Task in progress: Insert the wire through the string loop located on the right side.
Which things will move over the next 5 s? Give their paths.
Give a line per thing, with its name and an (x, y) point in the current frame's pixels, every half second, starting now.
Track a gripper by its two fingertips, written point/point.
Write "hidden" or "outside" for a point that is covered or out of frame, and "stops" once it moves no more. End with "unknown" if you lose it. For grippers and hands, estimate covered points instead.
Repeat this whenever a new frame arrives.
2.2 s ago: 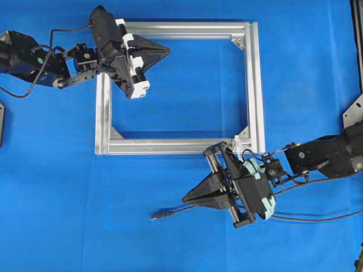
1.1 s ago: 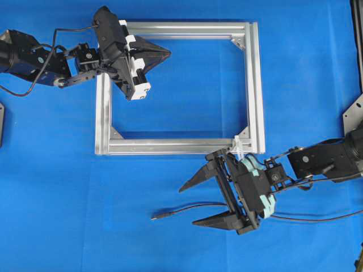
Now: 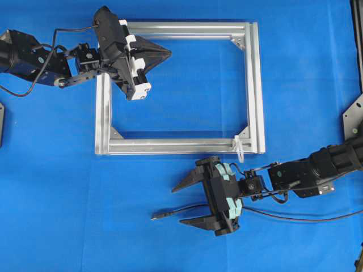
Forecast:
black wire with plug: (257, 212) (256, 210) (257, 207) (258, 206) (258, 206) (258, 205) (261, 203) (266, 199) (271, 195) (289, 180) (309, 163)
robot's right gripper: (180, 225)/(173, 191) (176, 208)/(176, 207) (179, 209)/(179, 208) (183, 210)/(182, 209) (183, 210)/(183, 209) (183, 210)/(183, 209) (183, 210)/(183, 209) (183, 210)/(183, 209) (203, 202)/(203, 201) (259, 181)/(259, 180) (289, 172)/(288, 171)

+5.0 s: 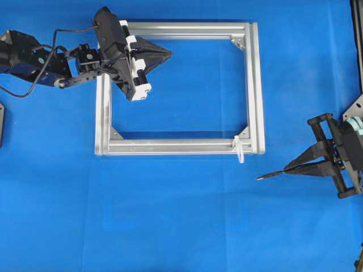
black wire with plug: (309, 164) (306, 148) (303, 139) (303, 139) (303, 139) (303, 139) (303, 139) (302, 140) (295, 145) (290, 149) (290, 149)
robot's left gripper: (169, 53)/(170, 55) (169, 53)/(170, 56) (170, 54)/(170, 57) (170, 55)/(171, 57) (170, 54)/(171, 57) (170, 54)/(171, 57) (170, 54)/(171, 57) (170, 55)/(171, 57) (170, 54)/(171, 56) (172, 55)/(173, 57) (177, 85)/(177, 88)
robot's right gripper: (289, 172)/(288, 171) (277, 146)/(277, 146) (276, 143)/(276, 143) (276, 143)/(275, 143) (275, 143)/(275, 142) (275, 143)/(275, 142) (275, 143)/(275, 142) (275, 144)/(275, 143) (256, 146)/(256, 145) (247, 147)/(247, 146) (247, 147)/(247, 146)

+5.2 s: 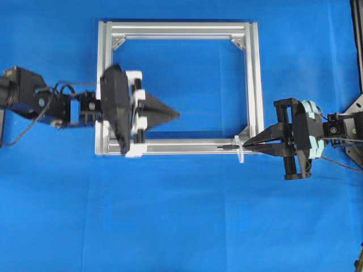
robot's left gripper: (177, 115)/(177, 117) (176, 149)/(175, 151) (212, 151)/(212, 153) (230, 146)/(230, 149) (231, 127)/(231, 168) (229, 132)/(229, 169) (231, 134)/(231, 171) (231, 134)/(231, 171) (231, 140)/(231, 166) (231, 149)/(231, 154) (231, 148)/(231, 154)
robot's right gripper: (247, 147)/(247, 146) (247, 147)/(247, 146) (247, 147)/(247, 146) (247, 147)/(247, 146) (247, 147)/(247, 146) (247, 147)/(247, 146) (247, 147)/(247, 146) (247, 147)/(247, 146) (247, 147)/(247, 146) (247, 148)/(247, 148) (249, 168)/(245, 130)

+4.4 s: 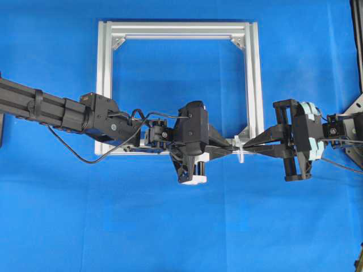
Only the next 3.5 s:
black wire with plug: (290, 151) (288, 151) (277, 152) (252, 154) (234, 155) (230, 153) (232, 151) (234, 151)
robot's left gripper: (231, 149)/(231, 154) (231, 148)/(231, 154) (209, 150)/(209, 155) (146, 144)/(146, 149) (105, 140)/(105, 146) (103, 142)/(102, 147) (104, 127)/(100, 162) (106, 125)/(102, 160)
robot's right gripper: (247, 148)/(247, 147) (249, 163)/(245, 134) (249, 168)/(245, 130) (246, 169)/(242, 131) (246, 169)/(242, 131) (247, 169)/(242, 131) (247, 169)/(243, 131) (250, 166)/(245, 126)

